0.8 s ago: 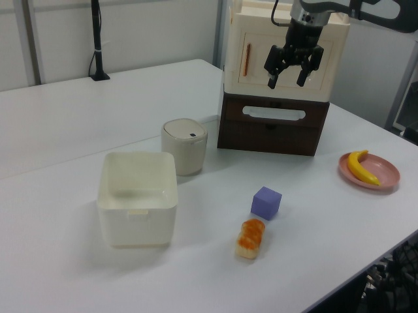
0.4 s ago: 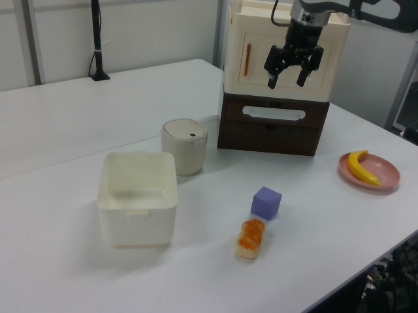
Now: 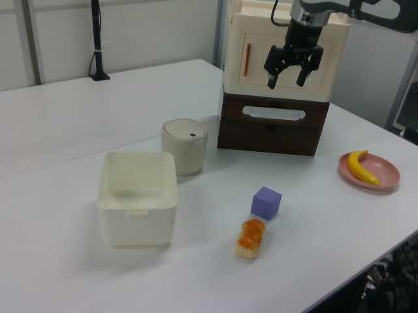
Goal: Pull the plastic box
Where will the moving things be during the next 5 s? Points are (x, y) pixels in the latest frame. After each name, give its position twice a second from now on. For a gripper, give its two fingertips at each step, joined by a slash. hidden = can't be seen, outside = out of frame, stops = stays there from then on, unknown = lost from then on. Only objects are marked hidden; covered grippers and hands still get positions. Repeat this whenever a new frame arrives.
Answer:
white plastic box: (138, 198) (138, 198) (138, 198) (138, 198) (138, 198) (138, 198) (138, 198) (138, 198) (138, 198) (138, 198) (149, 198)
gripper: (299, 85)/(272, 88) (299, 85)/(272, 88) (296, 87)/(270, 90) (285, 95)/(264, 102) (231, 117)/(222, 131) (205, 130)/(212, 148) (166, 159)/(173, 181) (162, 162)/(163, 184) (163, 174)/(163, 196) (167, 178)/(166, 200) (179, 174)/(180, 196)

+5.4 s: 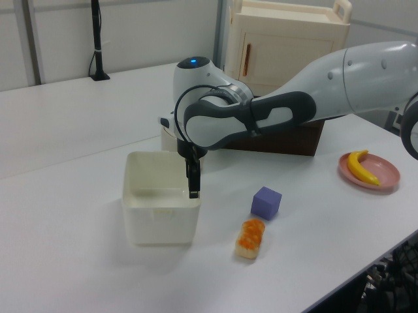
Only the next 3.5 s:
white plastic box: (162, 197) (179, 196) (188, 195) stops
gripper: (191, 175)/(193, 197) (206, 173)/(209, 194) (215, 171)/(218, 192) (204, 148)/(201, 169) (229, 124)/(210, 138) (291, 97)/(262, 102) (297, 98)/(269, 99) (290, 100)/(263, 101)

